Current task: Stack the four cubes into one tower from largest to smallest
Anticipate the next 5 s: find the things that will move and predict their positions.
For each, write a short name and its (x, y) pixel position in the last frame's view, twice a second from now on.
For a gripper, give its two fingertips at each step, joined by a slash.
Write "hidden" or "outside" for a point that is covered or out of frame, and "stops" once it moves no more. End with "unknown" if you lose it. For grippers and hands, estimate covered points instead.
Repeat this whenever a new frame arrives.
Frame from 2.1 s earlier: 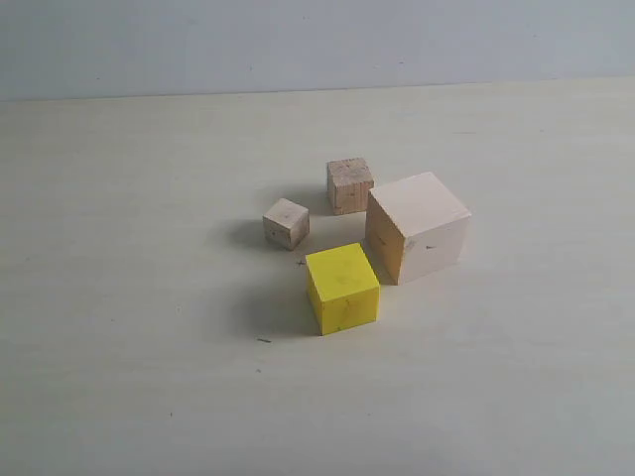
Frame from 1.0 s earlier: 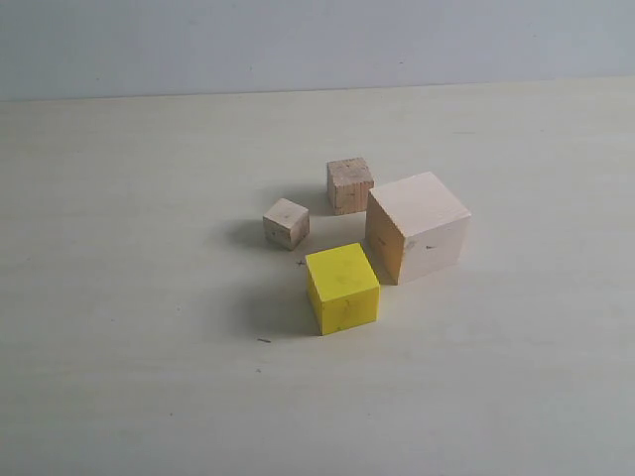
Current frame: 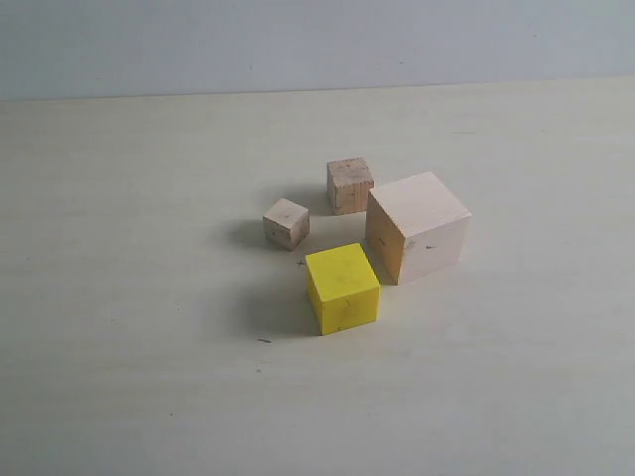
large wooden cube: (418, 226) (418, 226) (418, 226) (418, 226) (418, 226) (418, 226) (418, 226) (418, 226) (400, 229) (345, 242) (328, 236)
yellow cube: (342, 288) (342, 288) (342, 288) (342, 288) (342, 288) (342, 288) (342, 288) (342, 288) (342, 288) (311, 299) (308, 302)
robot's left gripper: outside outside outside outside outside outside outside outside (64, 196)/(65, 196) (68, 213)/(69, 213) (70, 230)/(71, 230)
robot's right gripper: outside (586, 88)/(586, 88) (561, 97)/(561, 98) (527, 130)/(528, 130) (523, 133)/(523, 133) (528, 144)/(529, 144) (501, 178)/(501, 178) (479, 208)/(480, 208) (436, 212)/(436, 212) (384, 261)/(384, 261) (392, 239)/(392, 239)

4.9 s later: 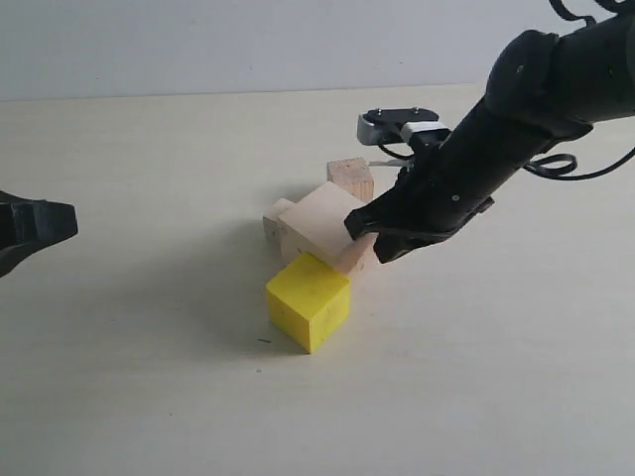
large wooden cube: (328, 236) (328, 236) (304, 251) (274, 259) (273, 256) (268, 242) (269, 236) stops
yellow cube: (308, 302) (308, 302) (275, 322) (265, 330) stops
robot's left gripper: (70, 223)/(71, 223) (72, 250)/(73, 250) (73, 270)/(74, 270) (73, 275)/(73, 275) (73, 278)/(73, 278) (72, 290)/(73, 290) (72, 291)/(73, 291) (72, 292)/(72, 292) (71, 296)/(72, 296) (90, 290)/(91, 290) (101, 264)/(101, 264)
robot's right gripper: (377, 259)/(377, 258) (384, 176)/(384, 176) (352, 235)/(352, 235) (341, 218)/(342, 218) (264, 303)/(265, 303) (258, 253)/(258, 253) (275, 244)/(276, 244) (263, 221)/(263, 221) (303, 103)/(303, 103) (334, 136)/(334, 136) (314, 169)/(314, 169)

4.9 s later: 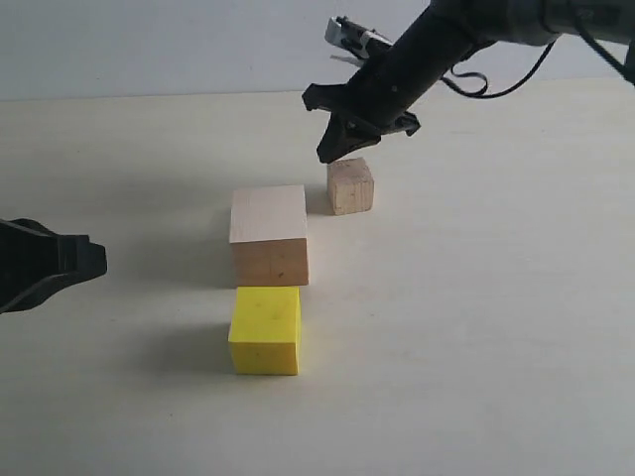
medium wooden cube: (350, 185) (350, 185) (351, 185) (352, 185) (370, 182) (429, 163) (452, 156) stops
small wooden cube: hidden hidden hidden (301, 207) (336, 194) (391, 184) (413, 180) stops
robot's left gripper: (100, 265)/(101, 265) (96, 264)/(97, 263) (94, 256)/(95, 256) (93, 255)/(94, 255) (93, 255)/(94, 255) (93, 257)/(94, 257) (93, 256)/(94, 256) (102, 271)/(103, 271) (137, 287)/(138, 287) (148, 281)/(149, 281) (163, 303)/(215, 291)
robot's right gripper: (322, 157)/(322, 157) (315, 185)/(315, 185) (275, 166)/(276, 166) (292, 191)/(292, 192) (341, 182)/(341, 182) (417, 168)/(417, 168) (414, 171)/(414, 171) (398, 143)/(398, 143) (450, 26)/(450, 26) (522, 97)/(522, 97) (592, 134)/(592, 134)

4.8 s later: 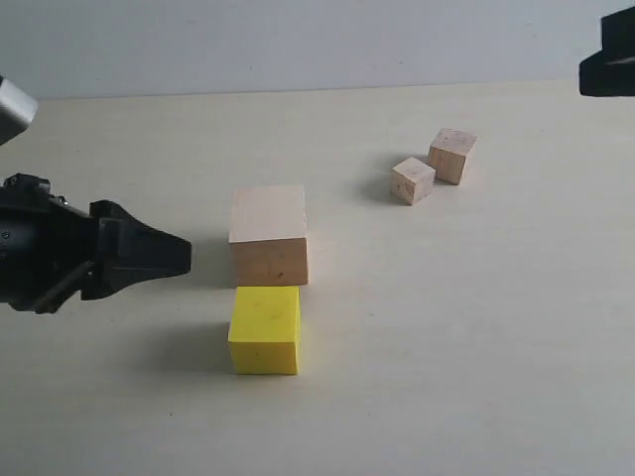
yellow cube: (265, 330) (265, 330) (265, 330) (265, 330) (261, 331) (255, 332) (234, 330) (208, 298) (206, 179) (234, 150) (247, 162)
robot's left gripper: (148, 263)/(189, 258) (187, 292)/(242, 275) (185, 296)/(243, 280) (181, 302)/(254, 280) (192, 298)/(274, 292) (222, 326)/(302, 328) (190, 368)/(259, 384) (171, 290)/(229, 323) (181, 140)/(208, 190) (228, 121)/(227, 175) (245, 151)/(243, 200)
robot's right gripper: (582, 80)/(583, 80) (611, 187)/(611, 187) (622, 186)/(622, 186) (618, 186)/(618, 186) (616, 211)/(616, 211) (616, 221)/(616, 221) stops

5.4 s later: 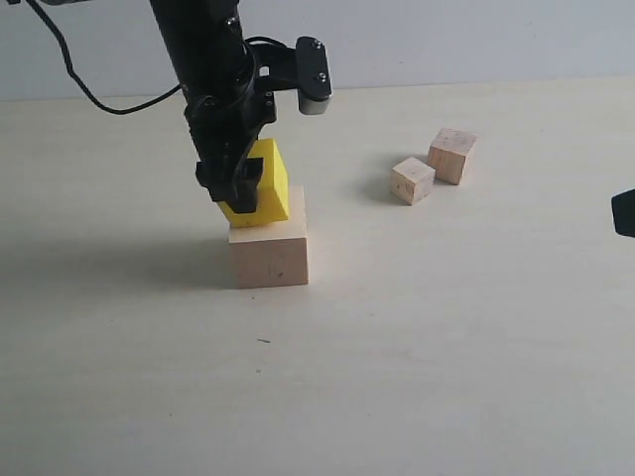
yellow cube: (253, 183) (258, 186) (263, 188) (268, 190) stops
robot's left gripper: (252, 162)/(249, 210) (258, 165)/(255, 214) (264, 168)/(262, 217) (262, 168)/(263, 217) (257, 161)/(266, 222) (249, 134)/(259, 198) (256, 138)/(267, 201) (252, 155)/(260, 218) (254, 150)/(263, 213) (243, 141)/(253, 204) (235, 148)/(245, 210)

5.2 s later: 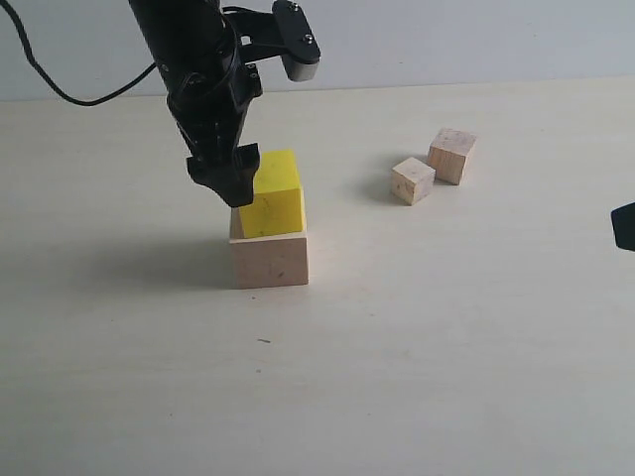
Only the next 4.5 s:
robot's left gripper: (233, 140)/(244, 202) (244, 150)/(257, 210) (240, 156)/(253, 214) (205, 63)/(228, 116) (102, 69)/(106, 73) (99, 12)/(100, 13) outside outside (51, 50)/(51, 50) (50, 141)/(51, 142)
robot's right gripper: (615, 231)/(616, 231) (615, 231)/(616, 231) (615, 231)/(616, 231) (633, 176)/(633, 176) (526, 50)/(526, 50) (502, 64)/(503, 64) (485, 73)/(485, 73) (469, 101)/(477, 100) (450, 119)/(484, 98) (448, 158)/(477, 131)

